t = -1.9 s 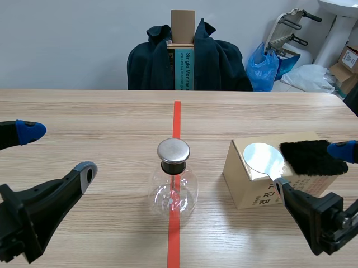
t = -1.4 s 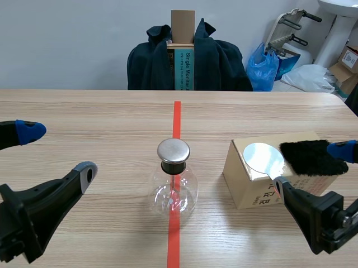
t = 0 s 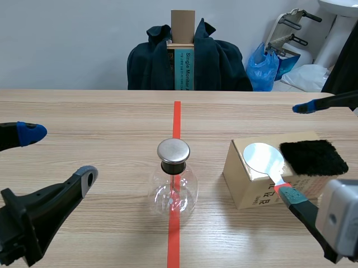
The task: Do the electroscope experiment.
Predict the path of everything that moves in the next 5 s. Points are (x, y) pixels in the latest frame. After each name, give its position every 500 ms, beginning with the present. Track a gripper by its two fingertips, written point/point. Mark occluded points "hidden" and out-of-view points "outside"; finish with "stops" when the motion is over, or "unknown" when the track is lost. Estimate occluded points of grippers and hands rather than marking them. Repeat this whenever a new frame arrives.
white plastic paddle with red-taped handle: (268, 165) (268, 165) (268, 165) (268, 165) (268, 165) (268, 164) (267, 162) (266, 162) (274, 147) hidden hidden
robot's left gripper: (43, 134)/(89, 167) (43, 135)/(89, 169) (43, 135)/(89, 169) (43, 135)/(89, 169) (45, 151)/(89, 188) (45, 151)/(89, 188) (45, 151)/(89, 188) (45, 151)/(89, 188) (45, 151)/(89, 188) (45, 151)/(89, 189) (46, 153)/(85, 195)
robot's right gripper: (281, 189)/(296, 113) (279, 240)/(282, 189) (279, 217)/(293, 176) (271, 206)/(290, 166) (274, 195)/(295, 154) (274, 204)/(292, 163) (286, 185)/(290, 176) (286, 179)/(286, 178) (294, 176)/(294, 175) (343, 59)/(344, 58) outside

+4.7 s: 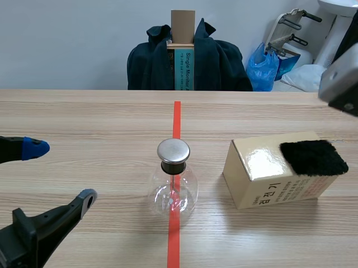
white plastic paddle with red-taped handle: hidden hidden hidden (200, 50) (213, 113) (214, 125) (200, 131) (179, 144) (186, 140) (206, 130) (215, 127)
robot's left gripper: (45, 151)/(89, 189) (46, 162)/(76, 201) (93, 187)/(93, 187) (129, 197)/(129, 197) (132, 206)/(132, 206) (135, 203)/(135, 203) stops
robot's right gripper: outside outside outside (233, 79)/(233, 79) (240, 129)/(240, 129) (239, 140)/(239, 140) (223, 146)/(223, 145) (206, 157)/(206, 157) (204, 159)/(204, 159) (233, 142)/(233, 141) (245, 138)/(245, 137)

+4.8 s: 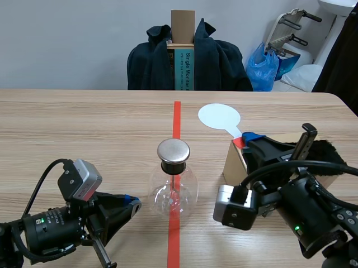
white plastic paddle with red-taped handle: (224, 123) (201, 135) (178, 146) (175, 148) (182, 144) (216, 126) (241, 101) (318, 2) hidden hidden hidden
robot's left gripper: (137, 203)/(137, 203) (137, 203)/(137, 203) (137, 203)/(137, 203) (137, 203)/(137, 203) (137, 203)/(137, 203) (137, 203)/(137, 203) (138, 202)/(138, 202) (95, 199)/(99, 203) (45, 176)/(72, 225) (30, 176)/(58, 234) (31, 180)/(58, 238)
robot's right gripper: (245, 138)/(245, 137) (228, 144)/(228, 144) (205, 159)/(205, 158) (200, 163)/(200, 162) (211, 154)/(211, 154) (239, 140)/(240, 139) (263, 120)/(263, 119) (337, 15)/(338, 14) outside outside outside

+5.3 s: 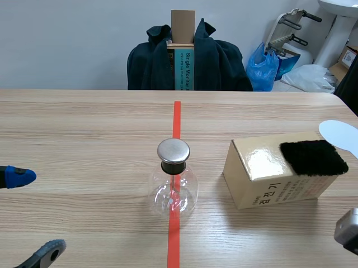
white plastic paddle with red-taped handle: (346, 142) (323, 160) (325, 163) (315, 165) (314, 164) (313, 163) (316, 161) (319, 158) (308, 158) (333, 108) hidden
robot's right gripper: outside (346, 180)/(346, 180) (343, 186)/(343, 186) (337, 188)/(337, 188) (342, 184)/(343, 183) (341, 185)/(341, 185) (342, 182)/(343, 181) (329, 180)/(329, 180) (323, 181)/(323, 181) (351, 153)/(351, 152) outside

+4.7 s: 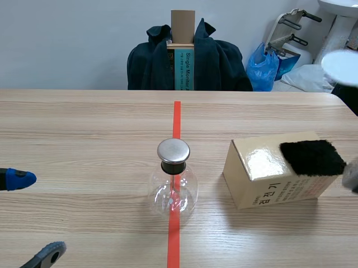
white plastic paddle with red-taped handle: (352, 74) hidden hidden hidden hidden (213, 34) (211, 127) (210, 139) (200, 147) (191, 154) (183, 158)
robot's left gripper: (31, 182)/(58, 240) (31, 182)/(58, 240) (31, 182)/(58, 240) (77, 201)/(77, 201) (124, 195)/(124, 195) (131, 201)/(131, 201) stops
robot's right gripper: outside outside outside outside outside (241, 73)/(242, 72) (236, 145)/(237, 145) (236, 154)/(236, 153) (234, 159)/(234, 159) (218, 169)/(218, 168) (212, 174)/(212, 173)

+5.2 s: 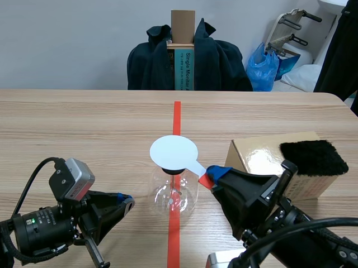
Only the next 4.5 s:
white plastic paddle with red-taped handle: (182, 159) (206, 140) (219, 135) (202, 144) (185, 154) (215, 138) (210, 140) (198, 147) (191, 150) (189, 151)
robot's right gripper: (211, 174)/(211, 174) (231, 157)/(231, 156) (243, 152)/(243, 151) (217, 166)/(217, 166) (214, 168)/(214, 168) (237, 154)/(237, 154) (257, 147)/(258, 146) (227, 159)/(228, 159) (217, 166)/(217, 165) (217, 166)/(217, 165)

